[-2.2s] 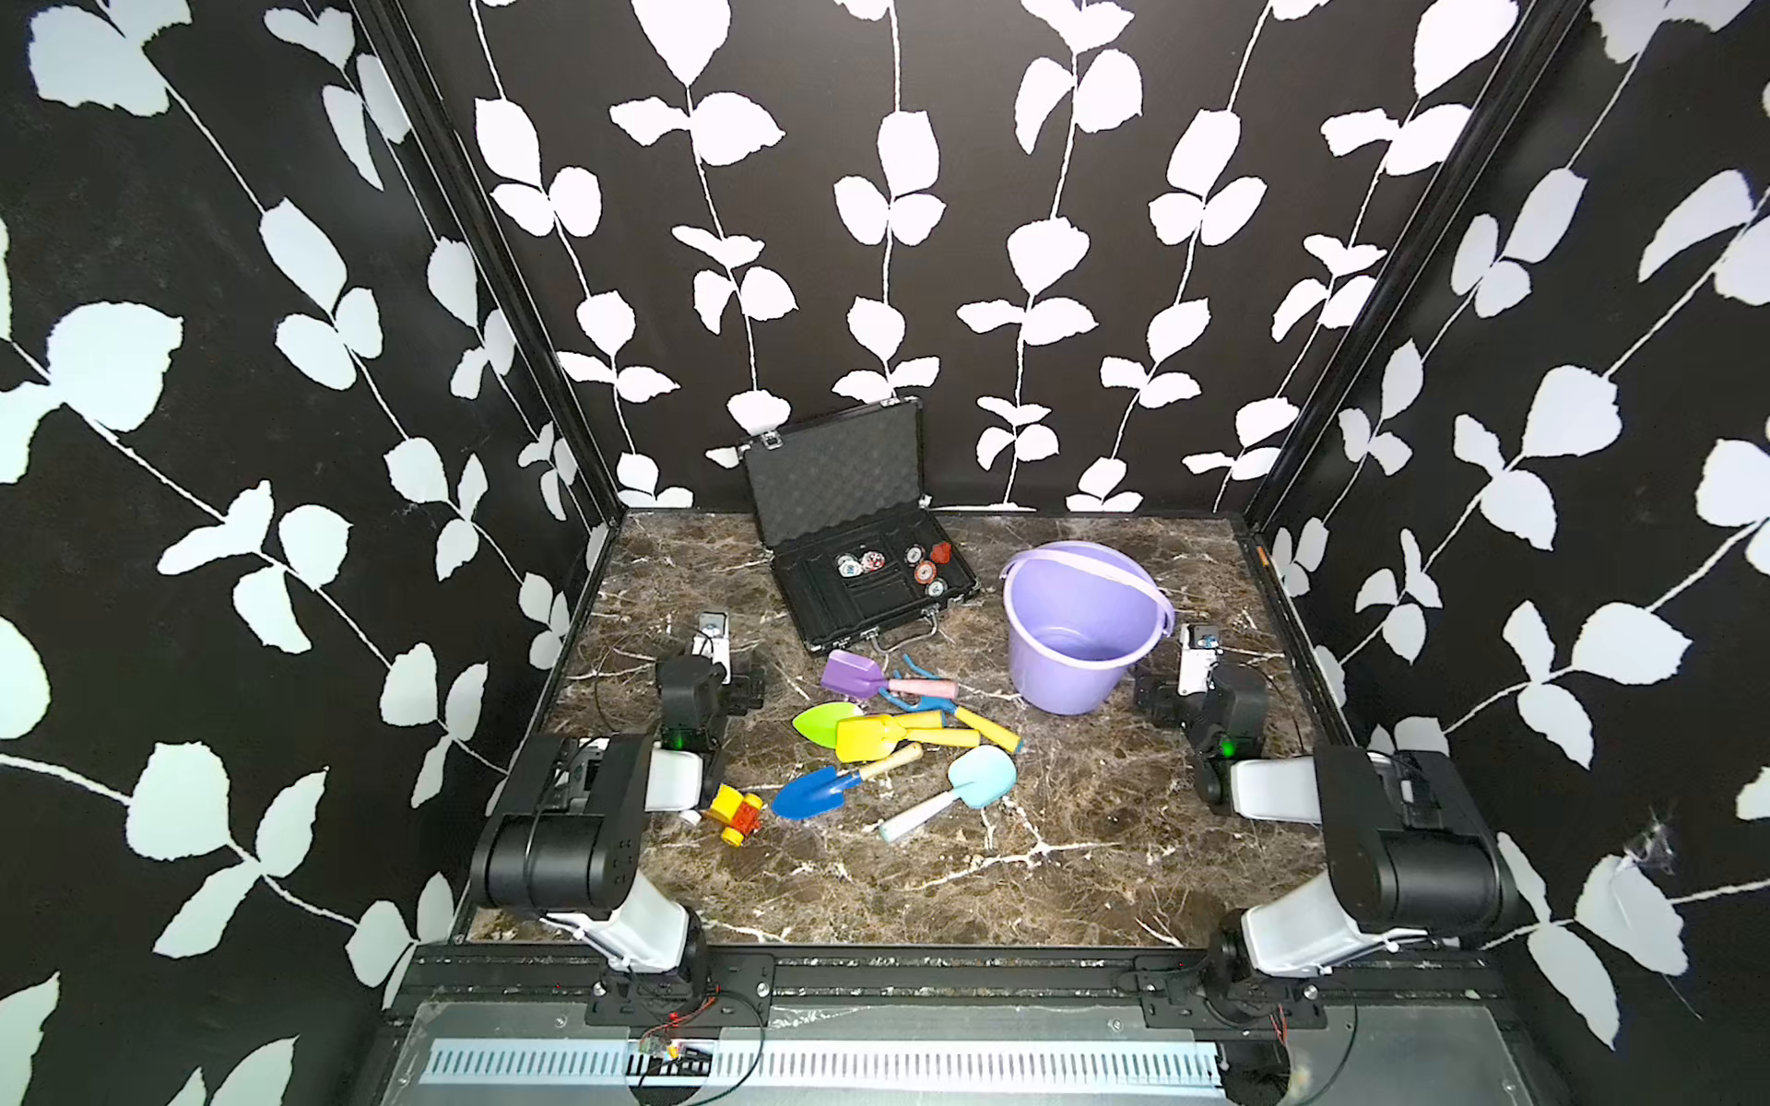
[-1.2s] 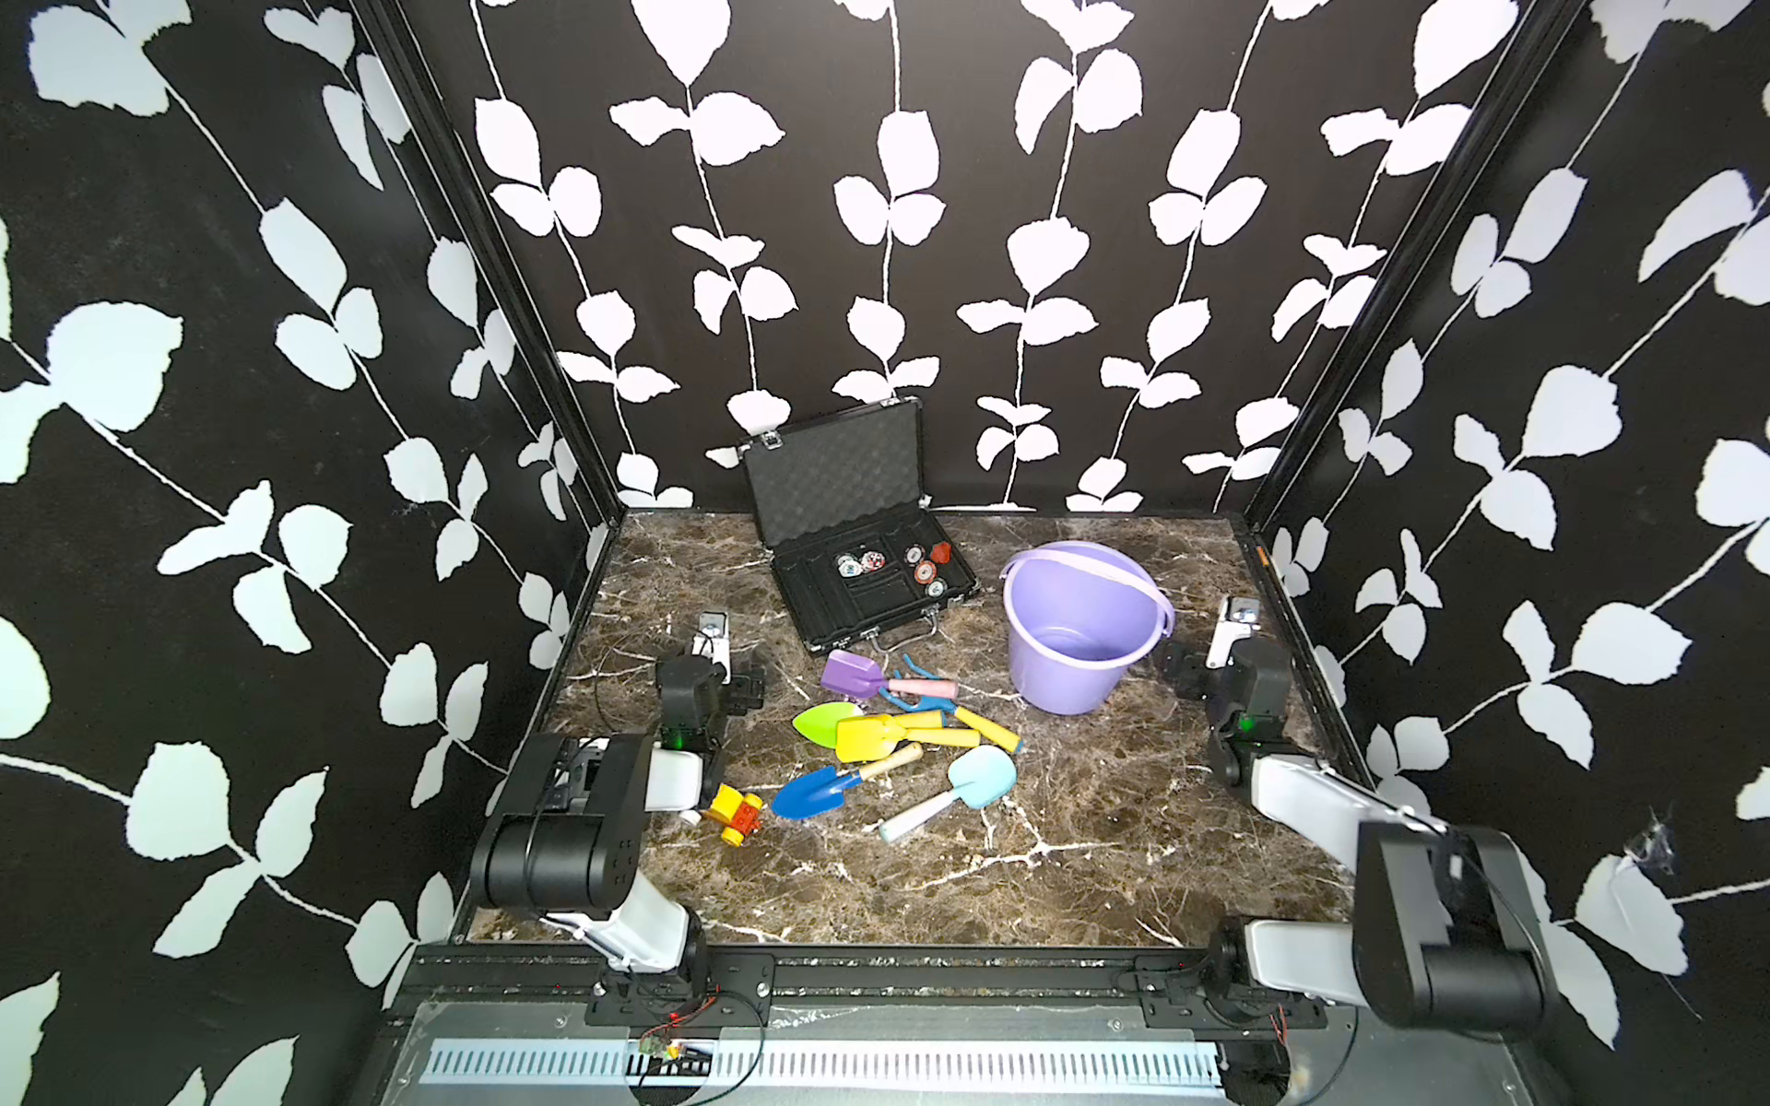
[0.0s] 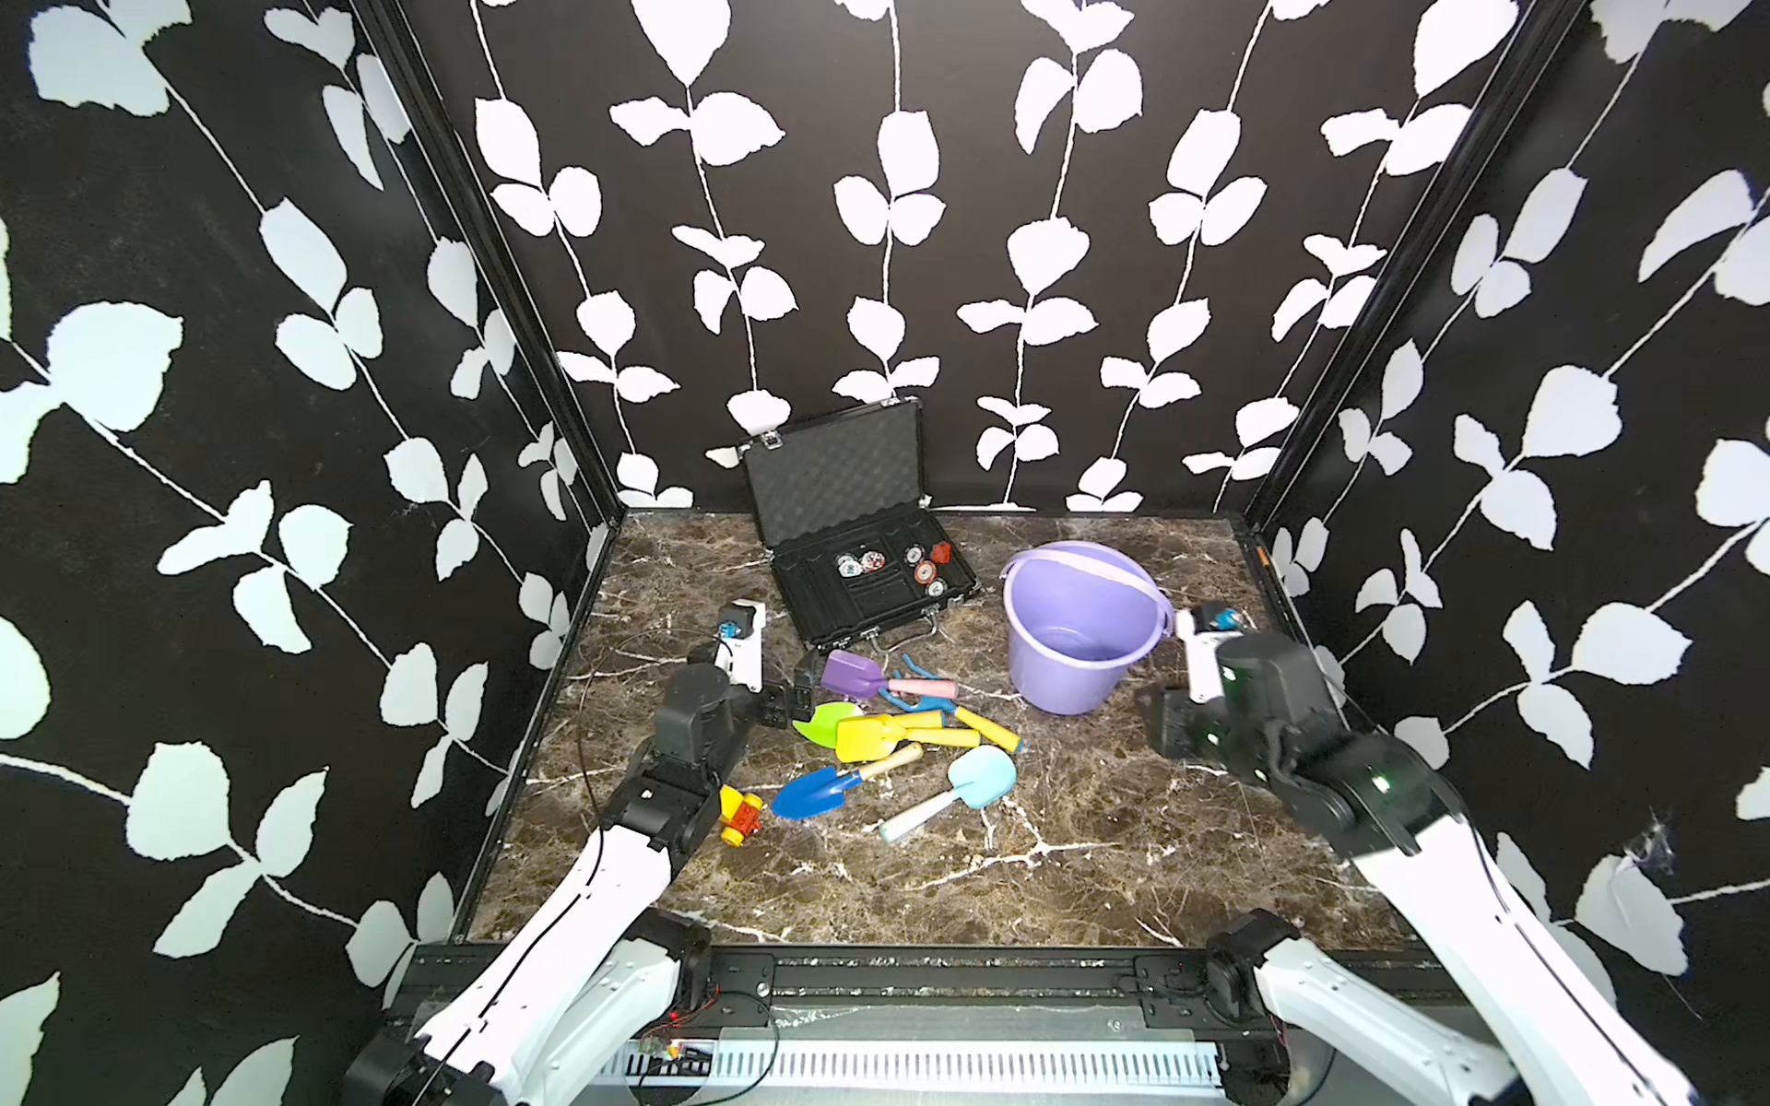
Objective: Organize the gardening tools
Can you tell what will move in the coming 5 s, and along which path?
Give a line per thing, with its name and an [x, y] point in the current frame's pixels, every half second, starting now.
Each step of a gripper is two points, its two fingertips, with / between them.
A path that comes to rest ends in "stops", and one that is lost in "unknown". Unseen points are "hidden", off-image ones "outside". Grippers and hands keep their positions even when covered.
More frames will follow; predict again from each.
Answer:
light blue shovel with white handle: [957, 791] [957, 791] [957, 791] [957, 791] [958, 791] [960, 794] [957, 790] [948, 784] [944, 770] [948, 745] [953, 732]
left gripper: [774, 664]/[810, 661] [788, 672]/[824, 672] [806, 692]/[840, 695] [848, 748]/[877, 759] [891, 799]/[915, 819] [911, 797]/[934, 819] [919, 794]/[937, 813] [918, 795]/[931, 809] [909, 791]/[923, 804] [908, 778]/[922, 789] [917, 766]/[930, 778]
right gripper: [1142, 688]/[1164, 680] [1087, 572]/[1101, 562] [1084, 517]/[1092, 508] [1090, 531]/[1101, 518] [1104, 570]/[1119, 554] [1136, 642]/[1155, 627] [1144, 686]/[1163, 672] [1134, 705]/[1153, 689] [1082, 723]/[1101, 707] [1008, 723]/[1030, 707] [976, 707]/[997, 692]

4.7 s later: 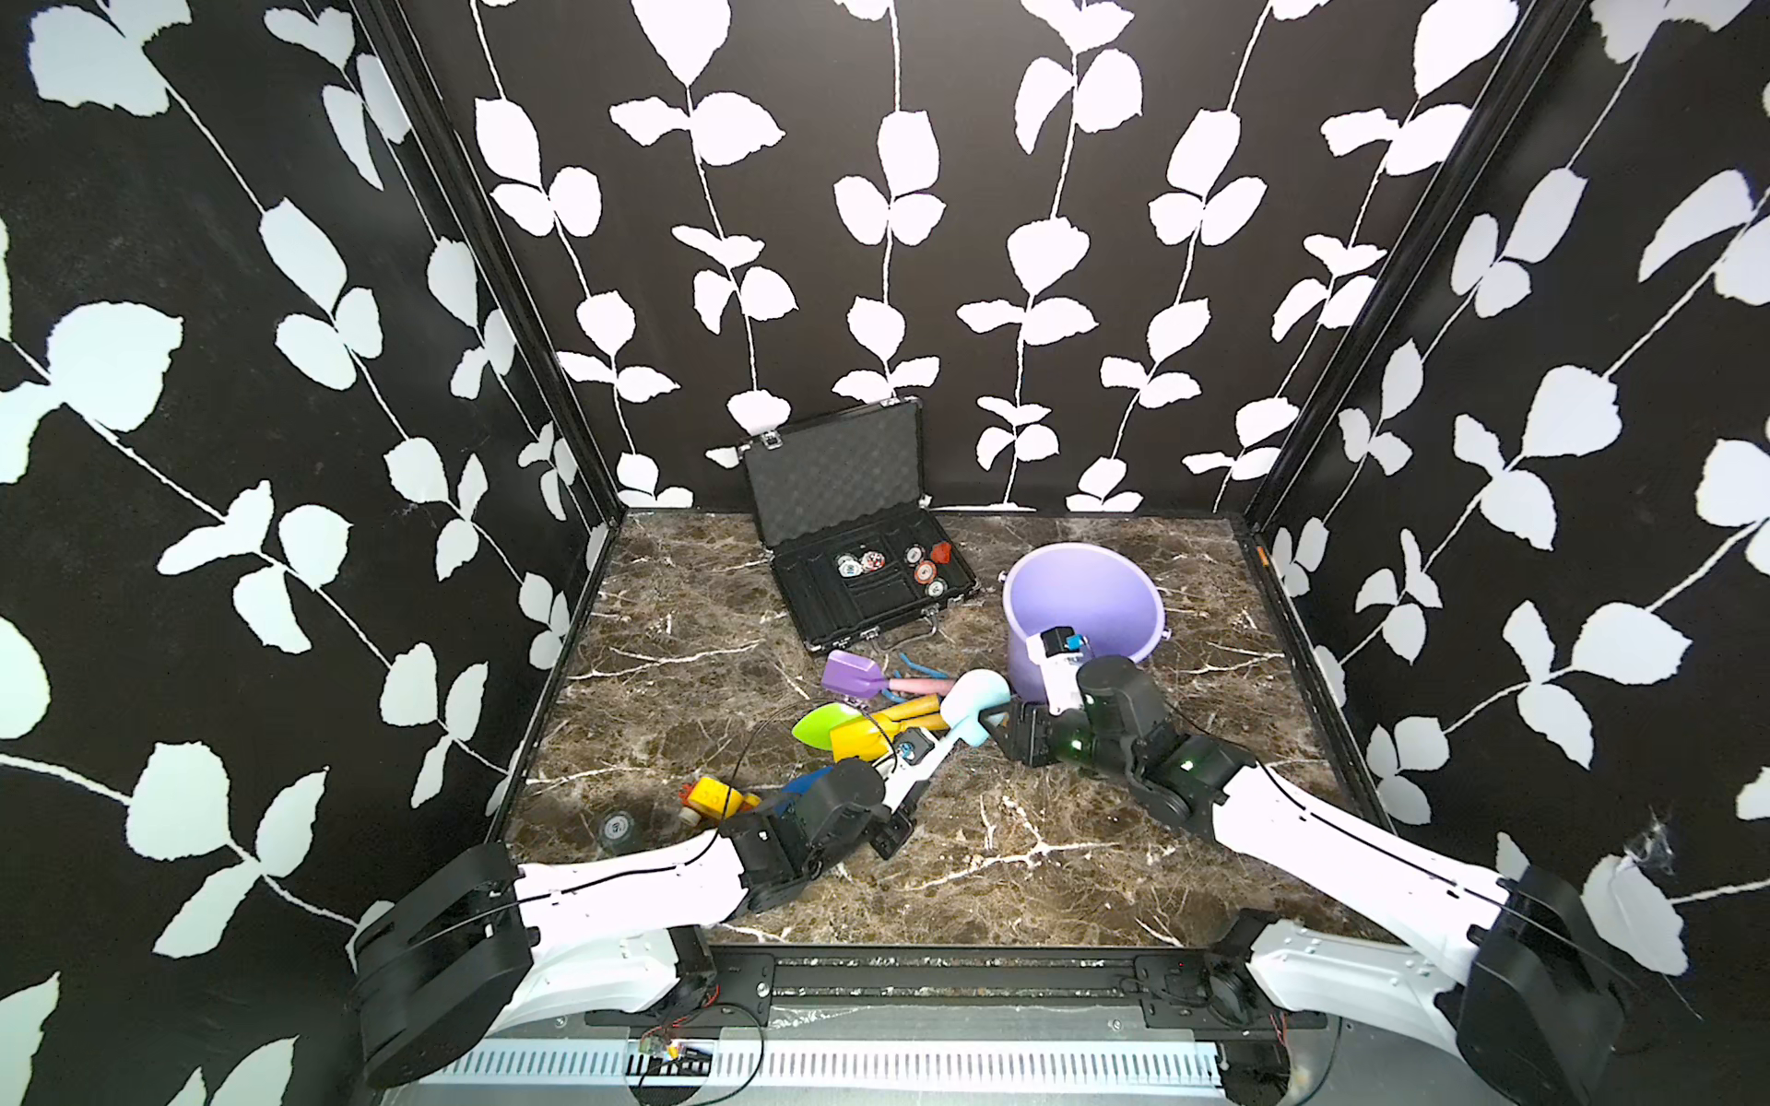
light blue shovel with white handle: [951, 735] [954, 730] [946, 722] [976, 705] [1018, 617] [1031, 616] [1043, 615] [1056, 614] [1068, 618] stops
left gripper: [910, 771]/[924, 782] [921, 763]/[935, 774] [915, 758]/[932, 769] [913, 752]/[949, 774] [893, 749]/[926, 771] [883, 751]/[918, 771] [874, 753]/[909, 771] [865, 755]/[901, 771] [864, 755]/[900, 770] [857, 752]/[893, 764] [829, 749]/[866, 756]
right gripper: [979, 719]/[1004, 702] [974, 700]/[993, 686] [965, 686]/[976, 677] [987, 669]/[998, 661] [1026, 592]/[1037, 584] [1034, 595]/[1045, 586] [1042, 598]/[1053, 589] [1049, 600]/[1061, 591] [1054, 598]/[1072, 588] [1053, 601]/[1076, 588] [1003, 645]/[1027, 630]

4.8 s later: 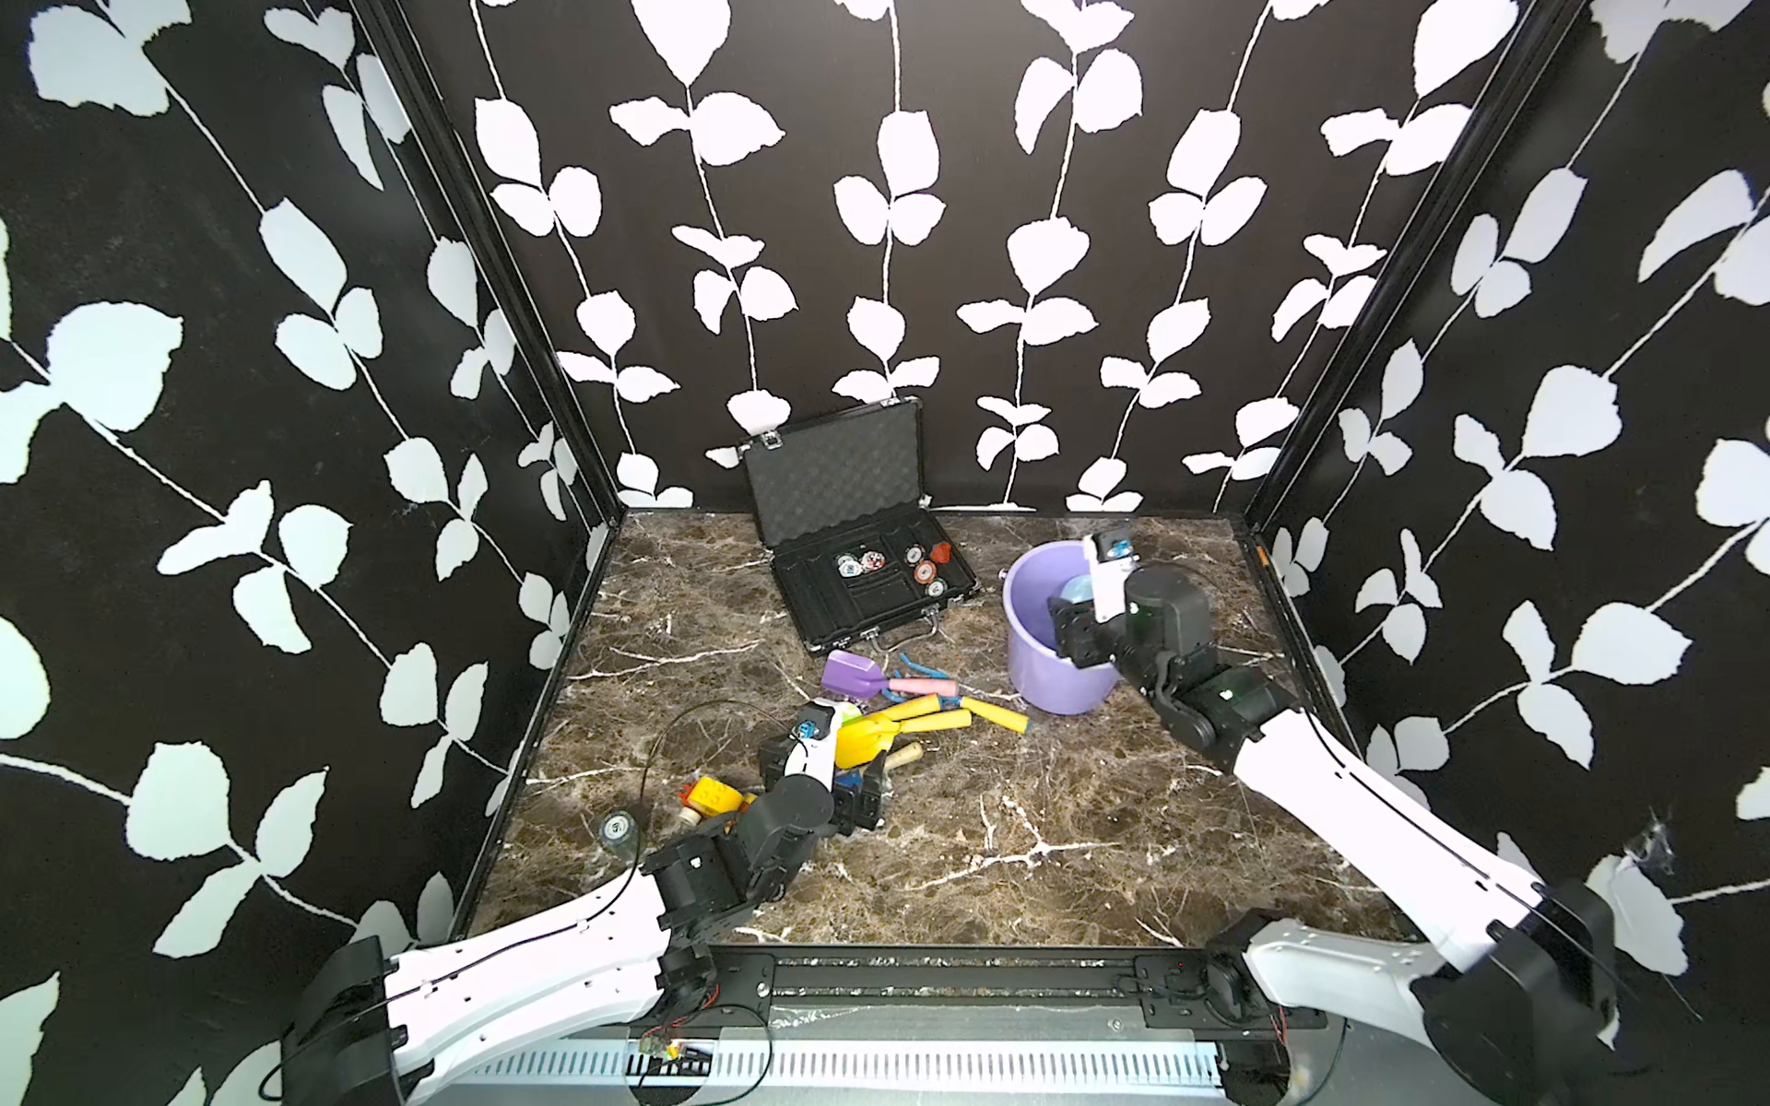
blue trowel with wooden handle: [841, 780] [841, 780] [841, 780] [841, 780] [841, 780] [842, 780] [843, 780] [844, 781] [847, 782] [852, 782] [874, 766]
left gripper: [849, 747]/[885, 758] [799, 752]/[836, 754] [766, 758]/[805, 755] [768, 759]/[806, 756] [769, 760]/[807, 758] [769, 762]/[807, 759] [769, 763]/[807, 760] [767, 765]/[806, 762] [758, 763]/[797, 758] [749, 759]/[788, 753] [780, 755]/[819, 757]
right gripper: [1048, 606]/[1073, 592] [935, 705]/[958, 689] [868, 767]/[889, 748] [864, 772]/[885, 753] [860, 777]/[880, 758] [861, 785]/[878, 768] [862, 793]/[877, 778] [865, 796]/[877, 784] [866, 796]/[877, 785] [872, 798]/[883, 787] [902, 796]/[913, 786]

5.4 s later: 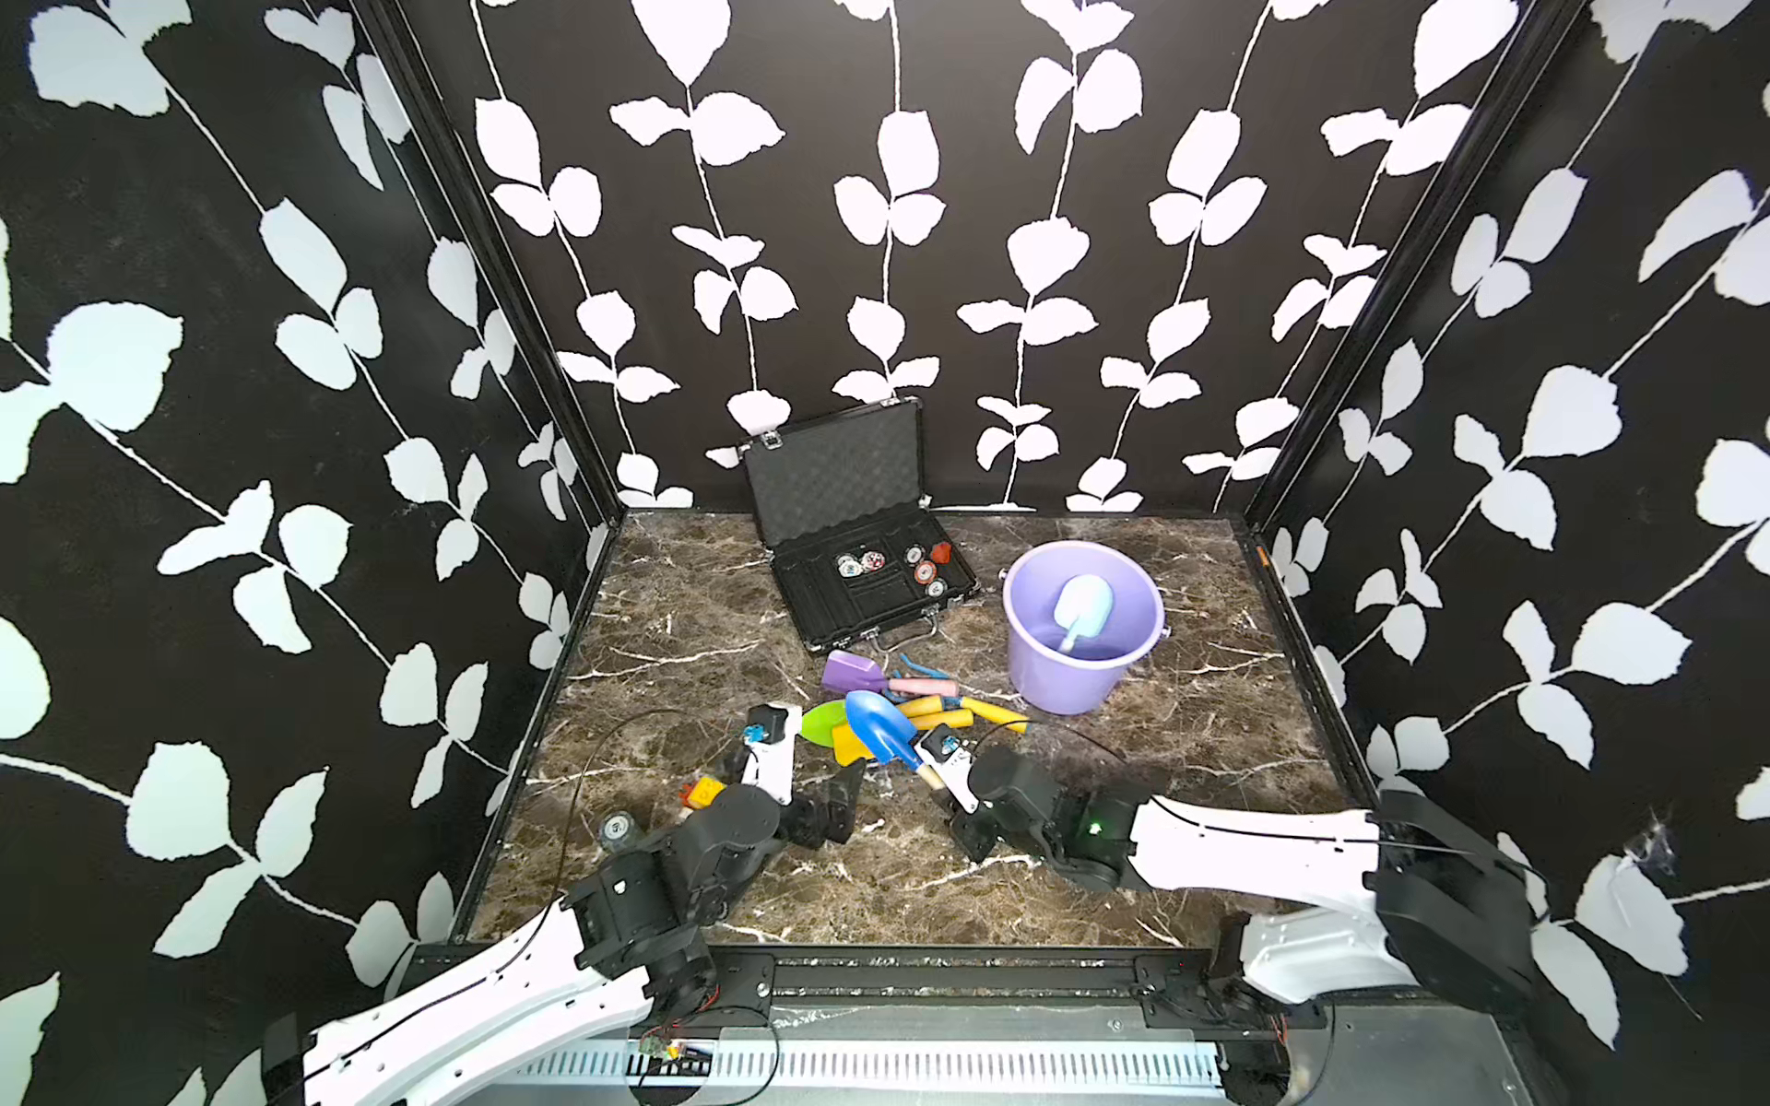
blue trowel with wooden handle: [899, 744] [924, 735] [940, 736] [950, 737] [957, 730] [1003, 646] [1050, 562] [1061, 564] [1064, 588] stops
left gripper: [824, 752]/[863, 763] [866, 725]/[903, 740] [912, 713]/[940, 733] [923, 698]/[938, 719] [932, 691]/[943, 705] [984, 611]/[993, 623] [1035, 530]/[1044, 542] [1053, 535]/[1062, 546] [1063, 562]/[1072, 573] stops
right gripper: [935, 791]/[946, 782] [962, 795]/[974, 786] [975, 800]/[989, 791] [981, 802]/[997, 793] [979, 805]/[1007, 791] [1039, 788]/[1071, 777] [1100, 772]/[1135, 763] [1098, 780]/[1133, 767] [1080, 794]/[1114, 776] [1061, 797]/[1094, 778] [1041, 794]/[1074, 775]

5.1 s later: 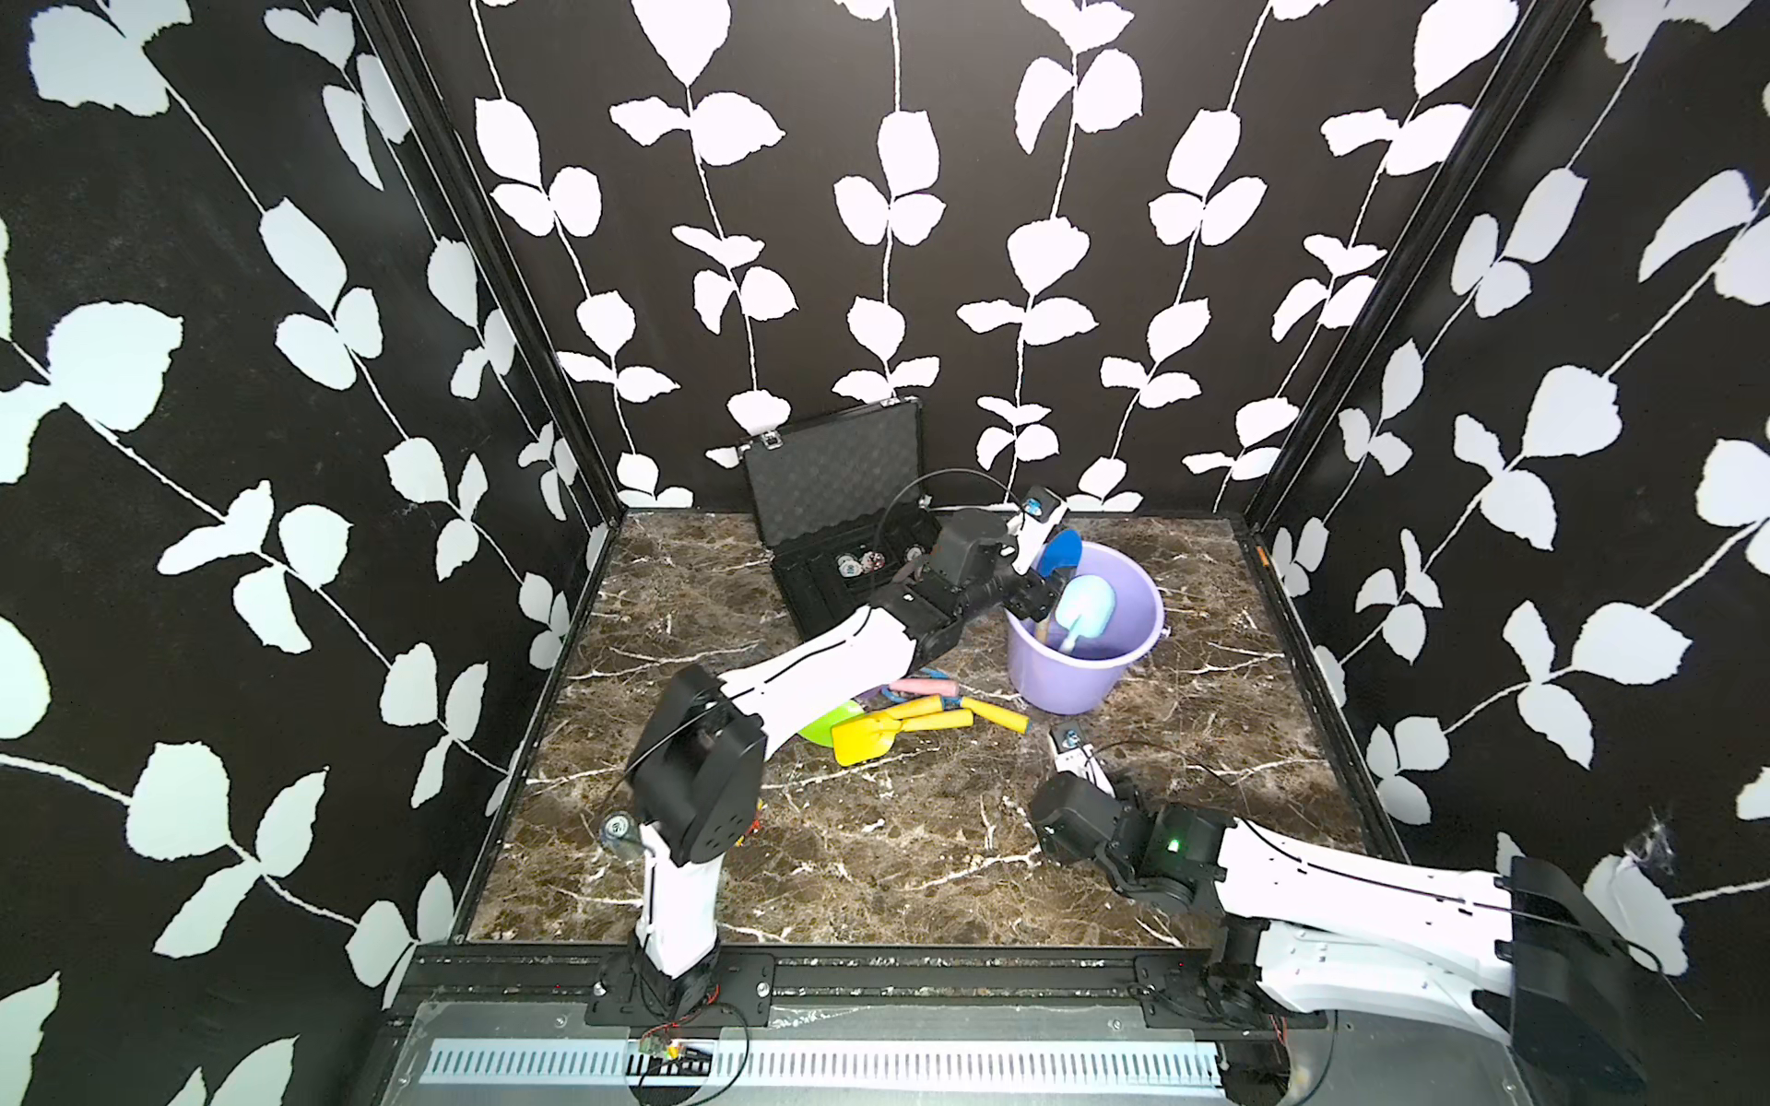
yellow shovel: [877, 730] [877, 730] [877, 730] [877, 730] [877, 730] [870, 732] [866, 733] [863, 733] [877, 738] [904, 726] [936, 709]
left gripper: [1048, 564]/[1073, 578] [968, 600]/[996, 608] [846, 673]/[877, 675] [775, 723]/[809, 721] [738, 758]/[774, 752] [752, 744]/[788, 738] [753, 740]/[788, 734] [749, 738]/[785, 733] [764, 743]/[800, 741] [793, 738]/[829, 740] [841, 713]/[877, 719]
right gripper: [1037, 794]/[1070, 774] [985, 771]/[1012, 752] [939, 748]/[965, 726] [914, 734]/[937, 712] [902, 727]/[921, 705] [902, 741]/[914, 726] [897, 749]/[908, 736] [890, 755]/[902, 744] [905, 775]/[917, 765] [937, 775]/[950, 766] [970, 769]/[983, 761]

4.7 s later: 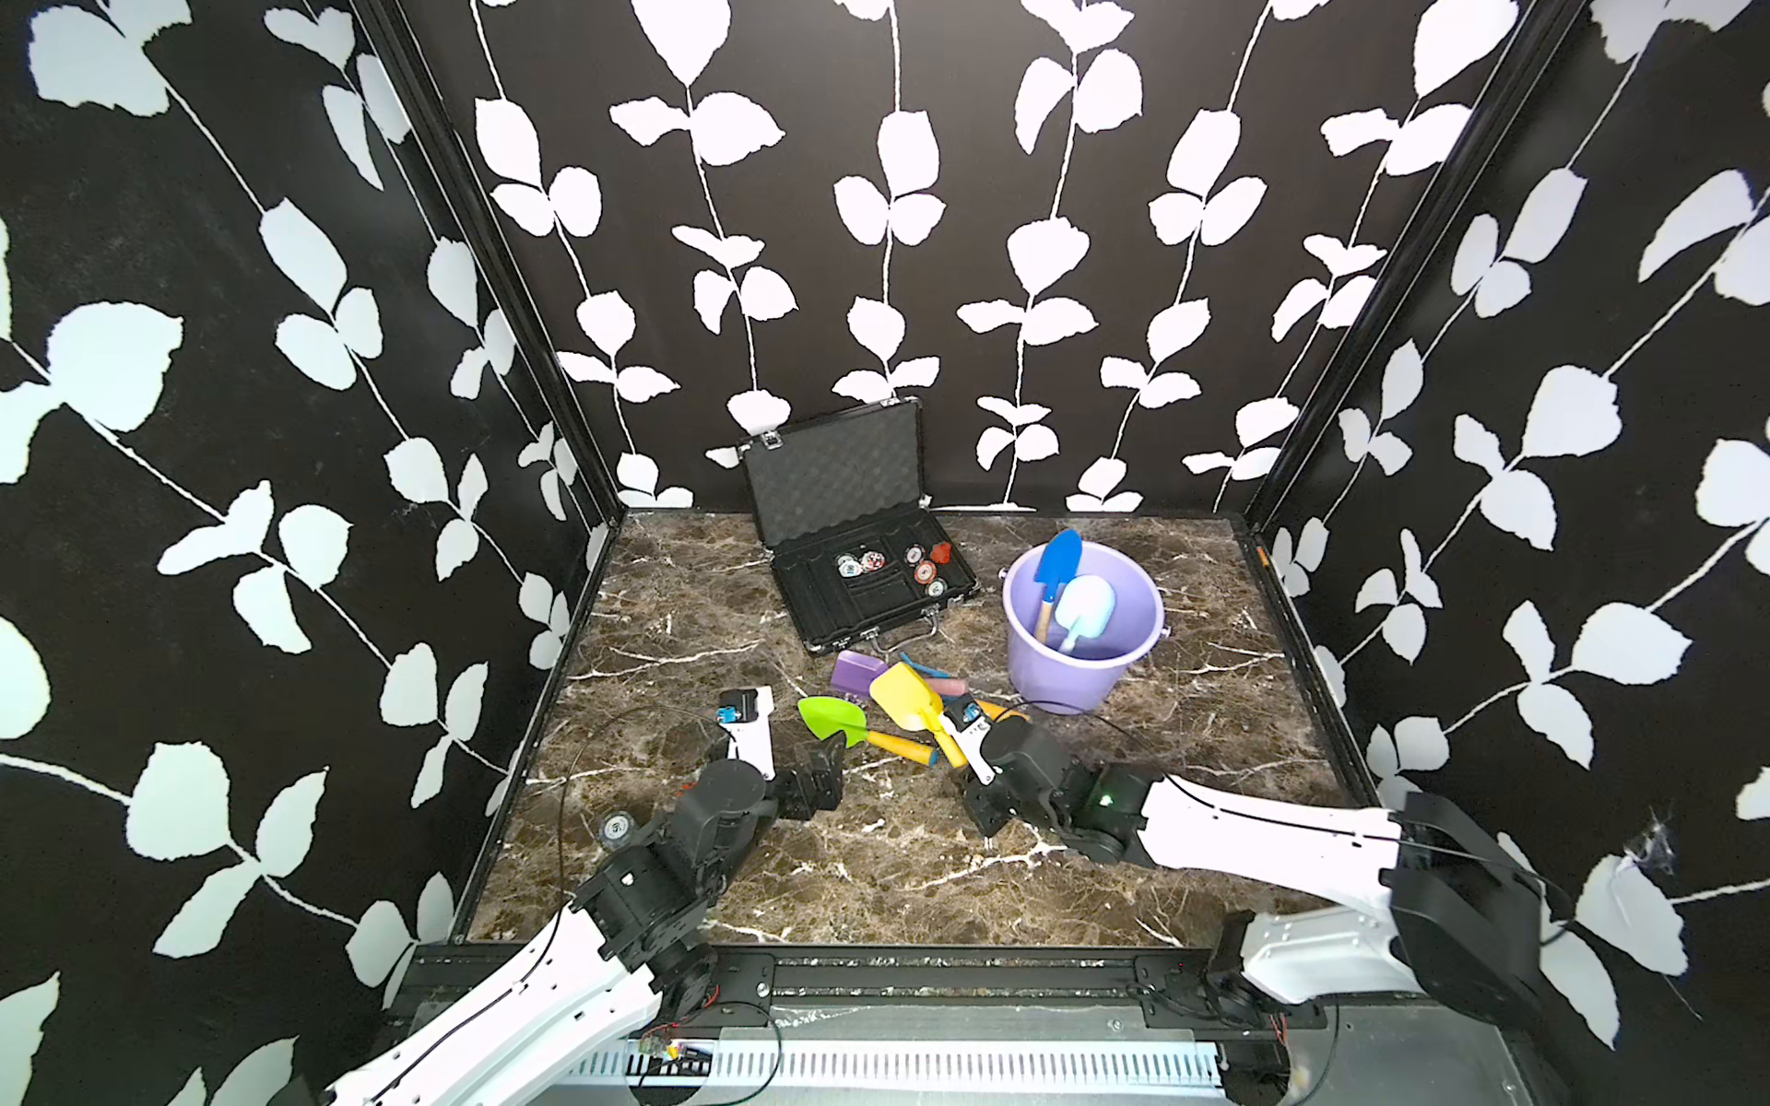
yellow shovel: [918, 711] [949, 708] [960, 713] [957, 712] [962, 698] [990, 619] [1018, 541] [1048, 550] [1071, 585] [1085, 596] [1091, 595]
left gripper: [805, 733]/[841, 735] [866, 700]/[902, 708] [924, 664]/[949, 675] [931, 661]/[949, 674] [946, 652]/[960, 663] [976, 578]/[989, 589] [1006, 504]/[1017, 515] [1043, 509]/[1054, 520] [1075, 532]/[1084, 543] [1097, 536]/[1103, 550] [1105, 532]/[1111, 548]
right gripper: [951, 766]/[965, 758] [982, 771]/[996, 763] [987, 777]/[1001, 769] [986, 778]/[1003, 769] [994, 778]/[1017, 767] [1041, 769]/[1072, 760] [1088, 759]/[1126, 753] [1107, 766]/[1143, 759] stops

